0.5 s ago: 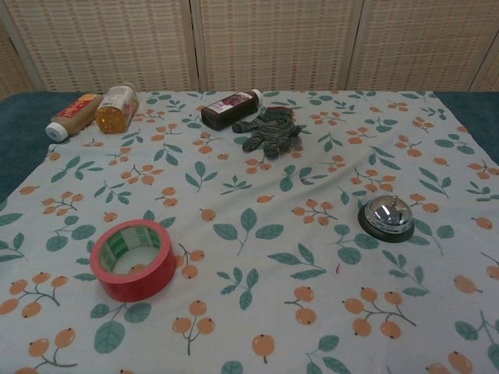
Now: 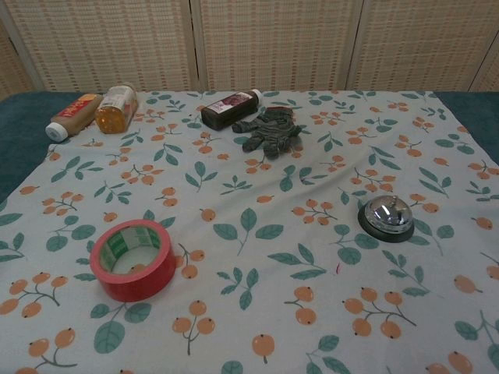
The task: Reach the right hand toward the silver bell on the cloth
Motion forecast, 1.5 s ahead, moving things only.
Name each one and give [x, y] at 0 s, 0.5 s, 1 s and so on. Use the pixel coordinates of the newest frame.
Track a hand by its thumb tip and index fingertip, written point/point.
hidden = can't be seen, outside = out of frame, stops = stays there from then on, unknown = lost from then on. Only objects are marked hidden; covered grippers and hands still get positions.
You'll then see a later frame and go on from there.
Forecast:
silver bell: [386, 219] [386, 219] [374, 204] [365, 201]
robot hand: outside [402, 204]/[353, 172] [389, 198]/[345, 176] [416, 175]/[364, 144]

